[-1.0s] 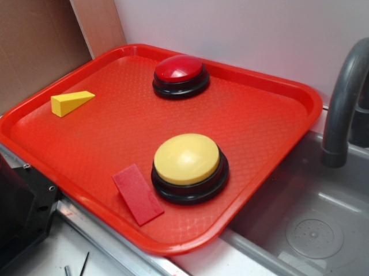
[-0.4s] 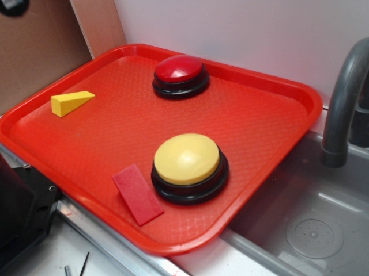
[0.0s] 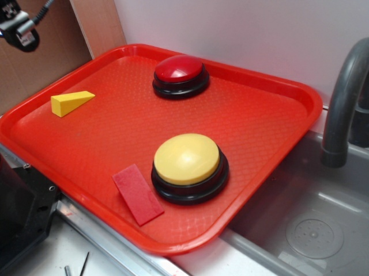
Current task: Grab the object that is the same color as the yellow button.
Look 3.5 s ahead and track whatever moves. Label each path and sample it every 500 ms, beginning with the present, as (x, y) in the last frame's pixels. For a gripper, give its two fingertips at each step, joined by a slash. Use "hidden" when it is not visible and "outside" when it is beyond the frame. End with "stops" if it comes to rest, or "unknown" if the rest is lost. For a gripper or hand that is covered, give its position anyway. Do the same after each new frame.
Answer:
yellow wedge block: (69, 102) (69, 102) (70, 103) (70, 103) (71, 103) (71, 103) (65, 96) (54, 79)
robot's right gripper: (16, 32)/(37, 45) (35, 71)/(55, 86) (51, 89)/(71, 103) (58, 102)/(78, 117) (60, 101)/(83, 114) (58, 101)/(85, 112) (58, 105)/(78, 111) (53, 82)/(75, 90)

